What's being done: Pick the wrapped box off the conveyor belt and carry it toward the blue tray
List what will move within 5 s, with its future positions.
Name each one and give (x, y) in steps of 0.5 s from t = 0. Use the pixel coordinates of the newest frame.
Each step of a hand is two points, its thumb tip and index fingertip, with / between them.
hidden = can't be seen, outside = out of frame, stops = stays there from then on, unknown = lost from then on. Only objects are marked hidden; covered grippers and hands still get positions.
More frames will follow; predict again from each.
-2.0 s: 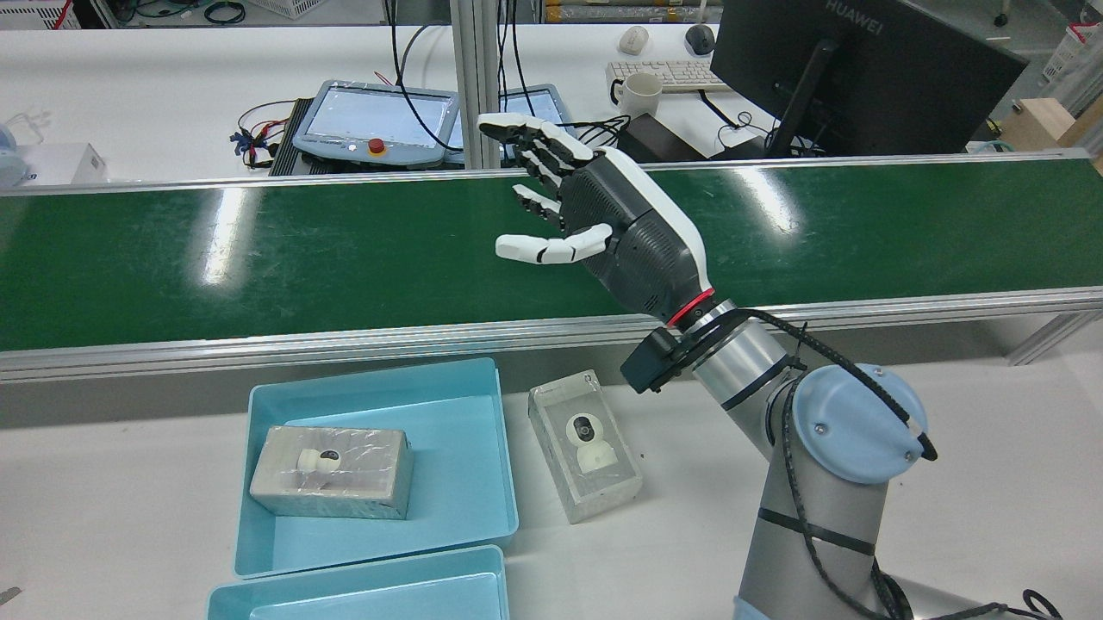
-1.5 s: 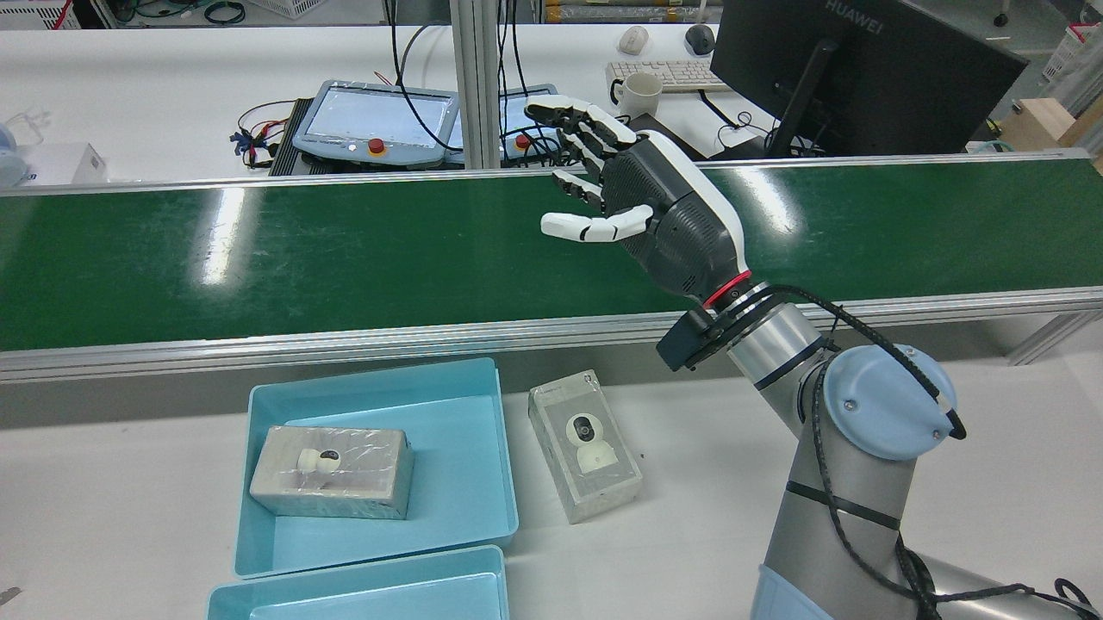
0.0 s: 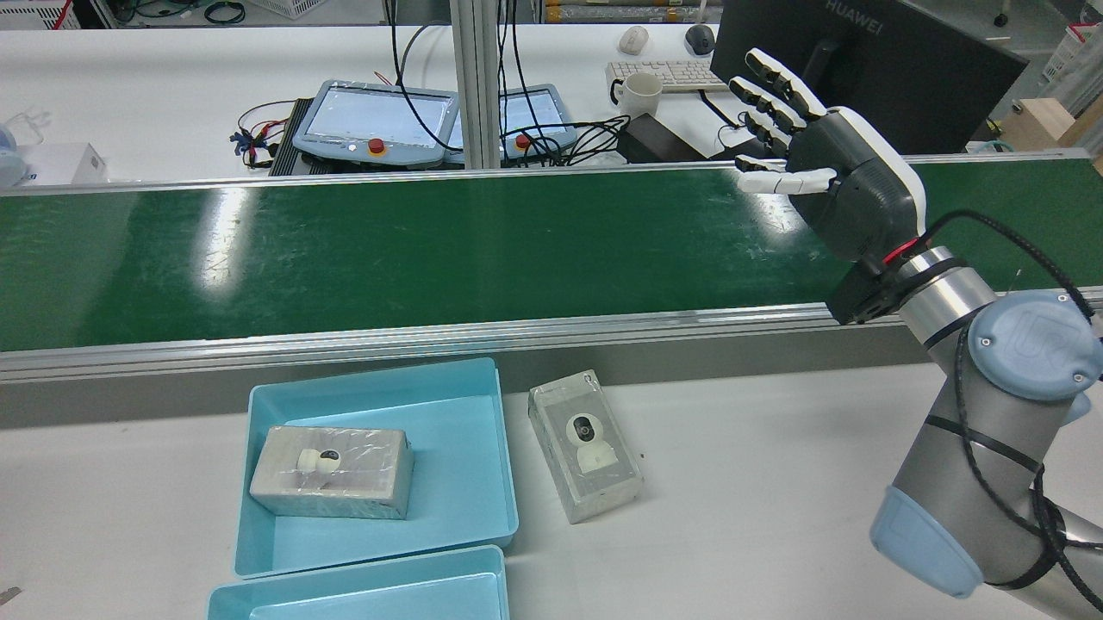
plastic-wrapped white box: hidden (3, 236) (8, 235) (18, 225) (31, 213) (43, 201) (74, 200) (104, 198) (137, 196) (175, 195) (212, 194)
five-fingered robot hand: (739, 181)/(748, 55) (705, 148)/(705, 57) (680, 130)/(673, 43) (667, 130)/(655, 37) (656, 133)/(640, 33) (645, 136)/(626, 29) (627, 145)/(608, 39) (609, 153)/(590, 48) (593, 160)/(576, 56) (581, 163)/(568, 63) (571, 163)/(561, 67)

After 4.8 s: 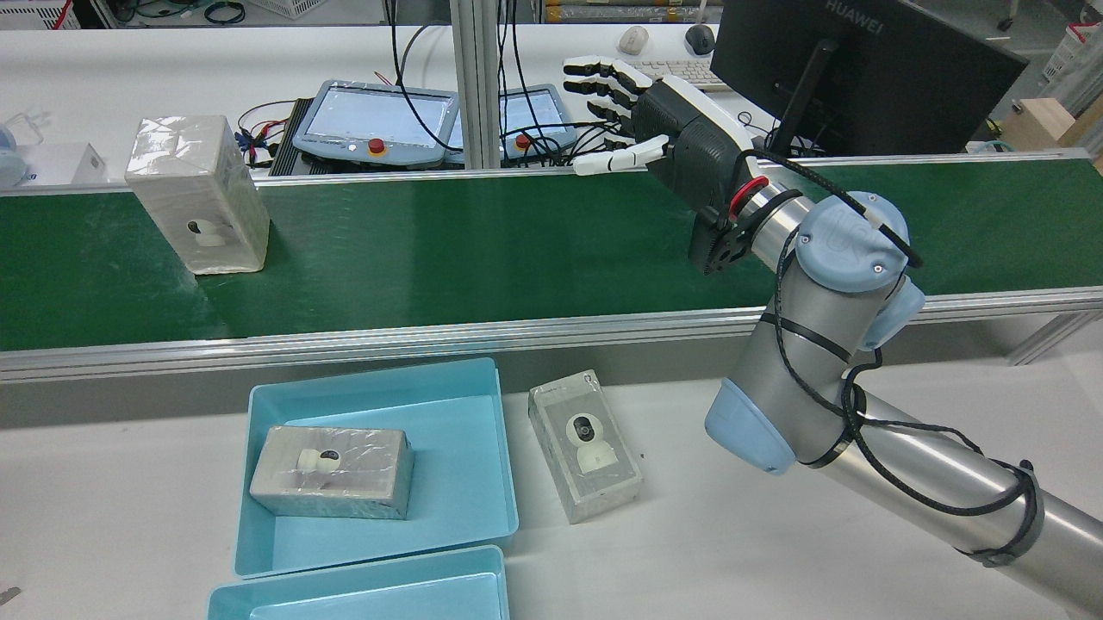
plastic-wrapped white box: (198, 195) (229, 194) (259, 193) (296, 191) (334, 190) (351, 189) (390, 187) (428, 186) (447, 186) (490, 184) (527, 181)
five-fingered robot hand: (574, 165)/(564, 67) (568, 160)/(559, 68) (563, 158)/(556, 70) (562, 162)/(555, 76) (560, 166)/(554, 81) (561, 168)/(554, 82) (560, 172)/(555, 81) (558, 176)/(554, 83) (555, 179)/(551, 89) (553, 186)/(548, 98) (553, 183)/(550, 98)

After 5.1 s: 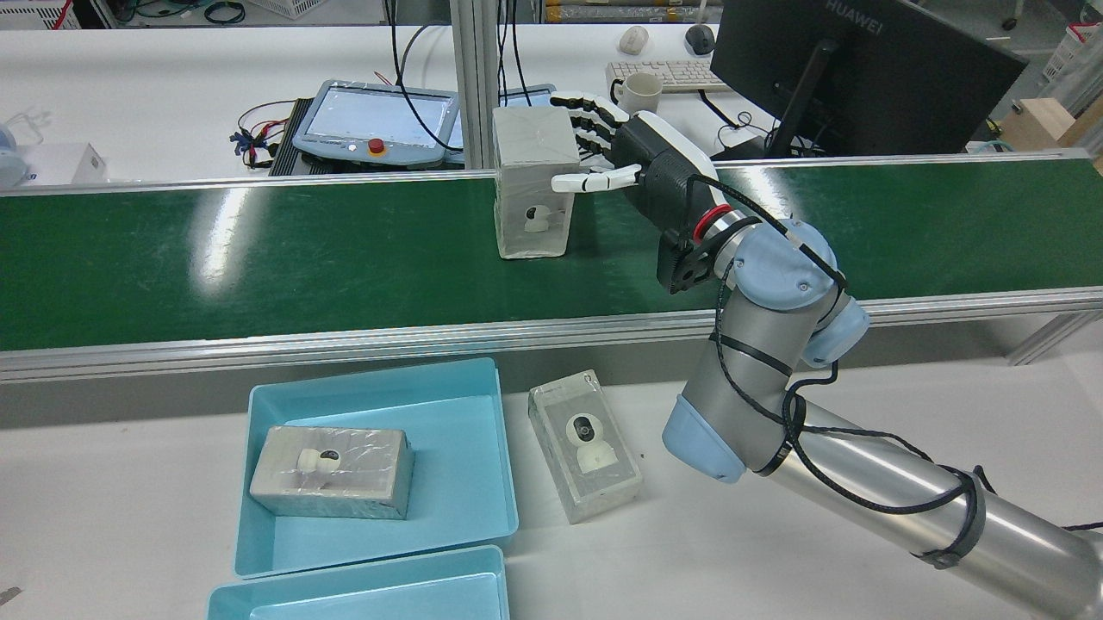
plastic-wrapped white box: (534, 181) (557, 181) (560, 188) (500, 193) (440, 207) (383, 280) (366, 381) (385, 436) (373, 505) (362, 575) (355, 617)
five-fingered robot hand: (553, 183)/(550, 98) (548, 191)/(546, 110) (555, 167)/(548, 119) (502, 166)/(487, 112) (445, 177)/(423, 115) (387, 283)/(352, 187) (378, 440)/(320, 301) (404, 493)/(332, 348) (396, 541)/(304, 387) (389, 589)/(275, 426) (384, 618)/(259, 449)

